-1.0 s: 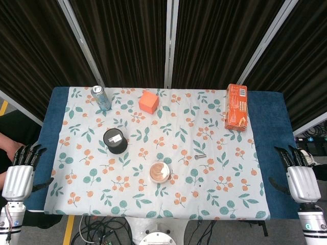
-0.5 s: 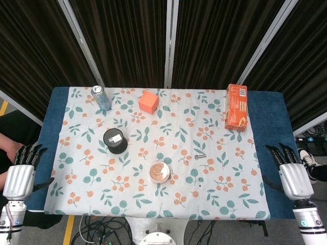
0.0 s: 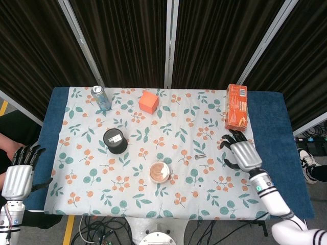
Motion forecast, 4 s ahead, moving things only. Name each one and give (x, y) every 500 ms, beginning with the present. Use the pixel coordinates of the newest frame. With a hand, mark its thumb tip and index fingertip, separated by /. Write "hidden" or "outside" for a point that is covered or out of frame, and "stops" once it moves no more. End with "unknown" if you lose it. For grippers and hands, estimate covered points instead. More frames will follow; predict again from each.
small silver bolt: (200, 157) (200, 157) (200, 157) (203, 155) hidden hidden hidden hidden (208, 149)
right robot hand: (224, 159)/(220, 148) (204, 156)/(202, 149) (203, 157)/(201, 153) (206, 155)/(204, 152) (206, 147)/(202, 143) (203, 147)/(199, 144) (202, 148)/(197, 146) (212, 152)/(203, 136) (248, 158)/(245, 135)

